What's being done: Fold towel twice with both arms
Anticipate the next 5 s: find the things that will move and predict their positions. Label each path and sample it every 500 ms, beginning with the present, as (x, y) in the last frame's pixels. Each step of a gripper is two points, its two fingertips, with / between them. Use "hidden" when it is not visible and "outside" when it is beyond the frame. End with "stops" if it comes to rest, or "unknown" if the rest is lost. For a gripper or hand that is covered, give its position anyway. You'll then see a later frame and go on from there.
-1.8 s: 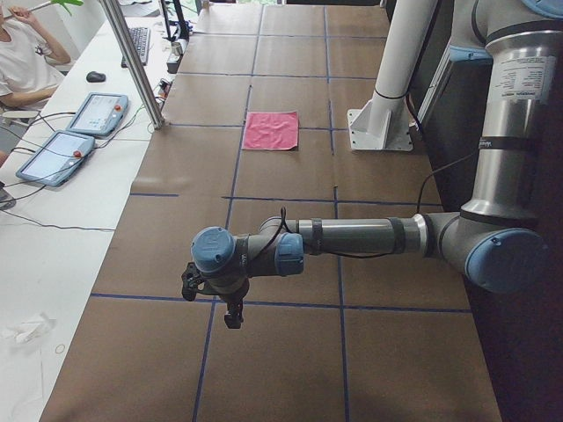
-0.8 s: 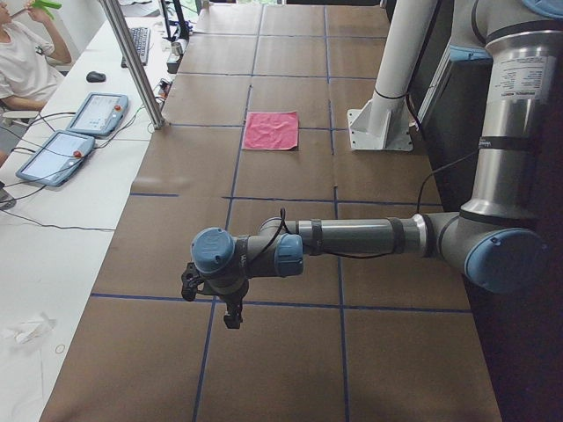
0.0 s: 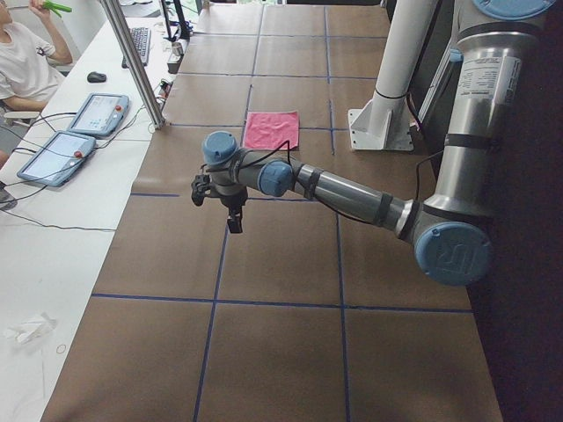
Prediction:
robot's left gripper: (239, 231)/(241, 206) (260, 166)/(257, 147) (280, 146)/(274, 131) (289, 148)/(282, 135) (293, 150)/(288, 138) (295, 151)/(290, 141) (294, 151)/(291, 144) (294, 148)/(294, 147) stops
robot's right gripper: (265, 1)/outside (258, 18)/(258, 13) (253, 42)/(258, 39) (256, 63)/(263, 60) (264, 78)/(271, 74) (269, 85)/(276, 80) (271, 88)/(278, 83) (274, 93)/(280, 87) (281, 102)/(288, 95) (290, 111)/(296, 103) (291, 114)/(298, 106)

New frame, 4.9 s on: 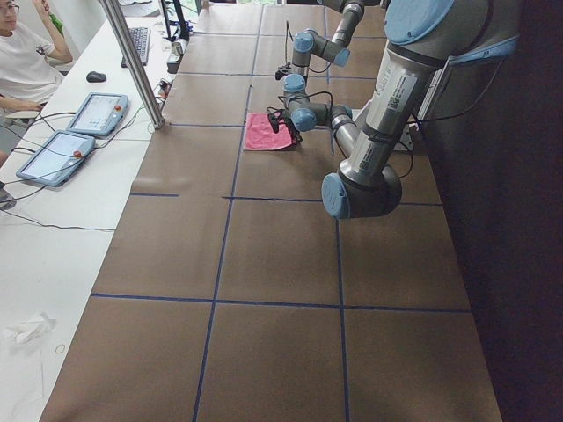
pink and grey towel: (271, 130) (271, 130) (271, 130) (270, 130) (267, 130) (264, 129) (261, 129) (259, 130) stops
robot's left gripper: (294, 144)/(294, 144) (294, 144)/(294, 144) (294, 145)/(294, 145) (294, 145)/(294, 145) (292, 144)/(292, 144) (281, 141)/(280, 140) (274, 136)/(274, 136) (262, 142)/(262, 142) (246, 141)/(245, 138) (239, 148)/(232, 134) (247, 145)/(239, 129)
robot's right gripper: (291, 114)/(298, 105) (292, 115)/(297, 109) (294, 114)/(295, 112) (294, 114)/(294, 114) (293, 112)/(293, 112) (284, 104)/(284, 104) (269, 104)/(269, 104) (259, 104)/(259, 104) (247, 105)/(247, 105) (234, 100)/(240, 97) (226, 89)/(238, 83)

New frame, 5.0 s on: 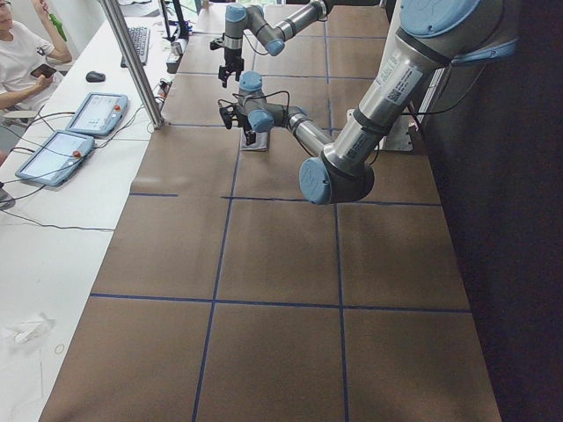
pink and grey towel: (255, 131) (255, 131) (255, 131) (255, 131) (255, 131) (255, 131) (256, 130) (255, 128) (253, 123) (256, 118) (257, 117)
robot's left gripper: (248, 145)/(241, 129) (265, 146)/(256, 132) (274, 150)/(266, 139) (270, 150)/(264, 140) (267, 152)/(261, 143) (266, 151)/(262, 145) (265, 146)/(264, 145) (258, 129)/(258, 129) (254, 112)/(253, 112) (261, 106)/(261, 105) (268, 104)/(267, 103)
robot's right gripper: (226, 88)/(238, 82) (230, 72)/(239, 65) (235, 57)/(243, 50) (235, 53)/(243, 46) (236, 53)/(244, 45) (236, 51)/(243, 44) (236, 51)/(243, 44) (240, 49)/(246, 42) (250, 45)/(255, 37) stops

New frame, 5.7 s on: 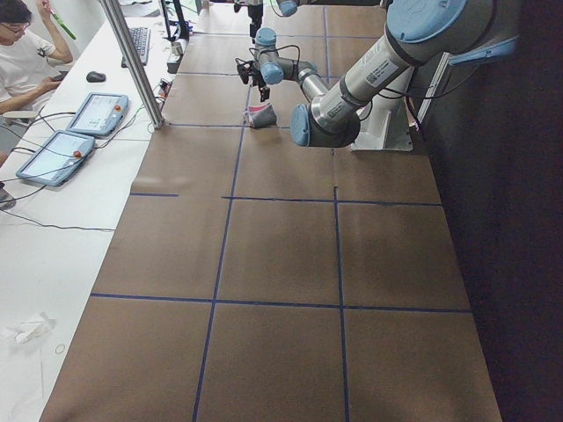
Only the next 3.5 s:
robot's left gripper: (262, 102)/(255, 88) (256, 118)/(250, 103) (249, 154)/(249, 136) (222, 222)/(230, 201) (220, 294)/(231, 264) (250, 319)/(256, 286) (259, 322)/(263, 289) (258, 323)/(262, 289)
robot's right gripper: (255, 43)/(259, 35) (259, 33)/(260, 25) (265, 17)/(265, 9) (271, 7)/outside (278, 0)/outside (281, 4)/outside (283, 1)/outside outside

